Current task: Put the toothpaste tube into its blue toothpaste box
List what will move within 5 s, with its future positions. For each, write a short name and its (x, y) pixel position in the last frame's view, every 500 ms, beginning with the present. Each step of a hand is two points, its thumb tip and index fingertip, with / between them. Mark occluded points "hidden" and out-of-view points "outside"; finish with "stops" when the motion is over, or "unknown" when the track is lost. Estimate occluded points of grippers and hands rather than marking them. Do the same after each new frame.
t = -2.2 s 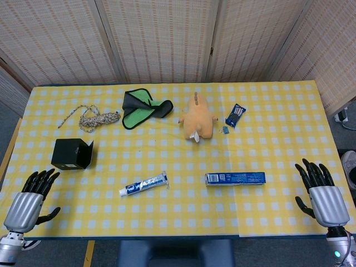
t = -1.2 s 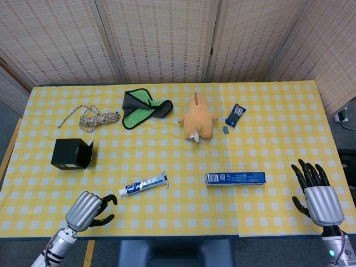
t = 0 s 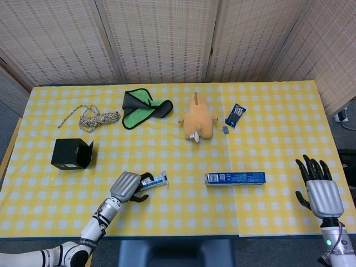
white and blue toothpaste tube: (145, 184) (145, 184) (145, 184) (145, 184) (146, 186) (149, 191) (159, 196) (152, 188) (149, 184) (145, 181) (143, 177)
left robot hand: (148, 196)/(153, 180) (153, 192)/(158, 178) (154, 189)/(159, 175) (155, 189)/(160, 175) (156, 191)/(159, 179) (158, 194)/(161, 182) (156, 202)/(159, 186) (150, 194)/(151, 178) (146, 191)/(146, 174) (142, 188)/(141, 171) (139, 183)/(138, 166)
right robot hand: (297, 192)/(296, 160) (299, 191)/(299, 159) (301, 191)/(302, 159) (302, 191)/(303, 159) (300, 192)/(300, 160) (294, 195)/(293, 164) (285, 192)/(281, 161) (266, 188)/(259, 160) (250, 186)/(244, 164) (237, 184)/(233, 169) (235, 183)/(232, 168)

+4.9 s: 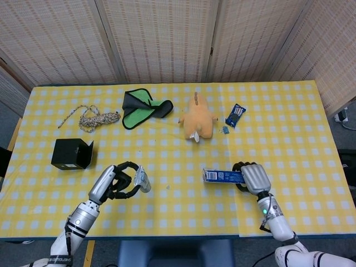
white and blue toothpaste tube: (142, 180) (144, 167) (153, 161) (164, 161) (175, 165) (178, 166) (180, 168) (183, 172) (186, 177) hidden hidden
blue toothpaste box: (231, 177) (225, 175) (212, 177) (198, 180) (190, 181) (189, 180) (191, 180) (192, 179) (192, 178) (196, 178) (216, 176)
left robot hand: (139, 186)/(138, 169) (140, 173)/(137, 155) (149, 168)/(147, 149) (161, 169)/(159, 148) (172, 173)/(171, 152) (175, 175)/(175, 154) (176, 175)/(174, 153) (177, 180)/(177, 155) (178, 186)/(179, 150) (170, 184)/(167, 130) (132, 174)/(133, 133)
right robot hand: (236, 184)/(233, 169) (227, 182)/(226, 167) (214, 185)/(214, 169) (201, 189)/(201, 172) (193, 190)/(193, 172) (191, 190)/(193, 171) (193, 190)/(194, 170) (194, 189)/(195, 169) (195, 189)/(195, 169) (200, 188)/(199, 169) (220, 184)/(218, 169)

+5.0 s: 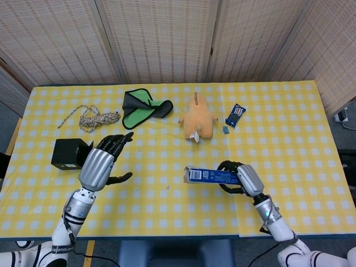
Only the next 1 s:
blue toothpaste box: (216, 176) (228, 182) (228, 182)
left robot hand: (132, 174)/(133, 133) (128, 182)/(130, 145) (116, 188)/(115, 149)
right robot hand: (220, 184)/(218, 169) (231, 189)/(226, 171) (245, 190)/(238, 160)

